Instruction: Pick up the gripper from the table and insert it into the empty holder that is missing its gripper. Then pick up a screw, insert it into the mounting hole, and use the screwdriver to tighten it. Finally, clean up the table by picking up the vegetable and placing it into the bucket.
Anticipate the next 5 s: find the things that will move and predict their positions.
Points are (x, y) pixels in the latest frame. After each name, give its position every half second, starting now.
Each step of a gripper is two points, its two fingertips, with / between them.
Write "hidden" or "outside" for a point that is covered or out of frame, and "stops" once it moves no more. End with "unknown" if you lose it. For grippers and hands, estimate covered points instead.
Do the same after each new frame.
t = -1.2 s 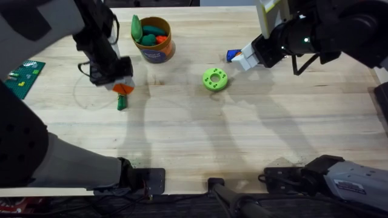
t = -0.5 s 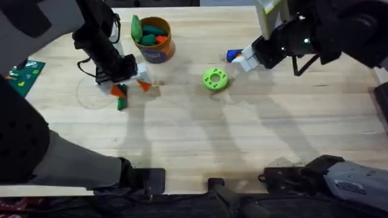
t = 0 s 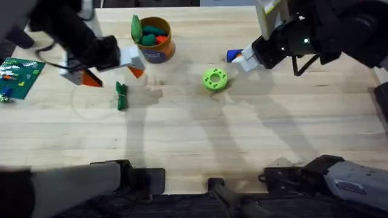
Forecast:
green toy asparagus bundle: (122, 96) (122, 96) (122, 96) (122, 96) (123, 95) (125, 93) (127, 30) (140, 30) (153, 30) (157, 31) (157, 31)
left gripper: (102, 87)/(138, 78) (103, 87)/(136, 82) (106, 90)/(136, 87) (110, 97)/(138, 93) (115, 100)/(136, 96) (121, 97)/(130, 97) (123, 31)/(132, 29) (134, 30)/(144, 27) (145, 29)/(155, 26) (141, 26)/(169, 18) (116, 24)/(152, 18)

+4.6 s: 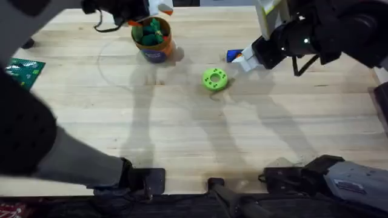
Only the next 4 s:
left gripper: (142, 25)/(170, 15) (109, 24)/(148, 19) (87, 28)/(133, 26) (82, 35)/(130, 33) (82, 35)/(130, 33) (83, 35)/(131, 34) (88, 48)/(134, 47) (92, 54)/(136, 53) (96, 59)/(137, 58)
right gripper: (233, 59)/(236, 57) (234, 55)/(242, 50) (252, 32)/(277, 28) (278, 3)/(326, 0) (278, 2)/(327, 0) (278, 4)/(327, 0) (286, 18)/(335, 8) (290, 34)/(335, 26) (292, 50)/(333, 45)

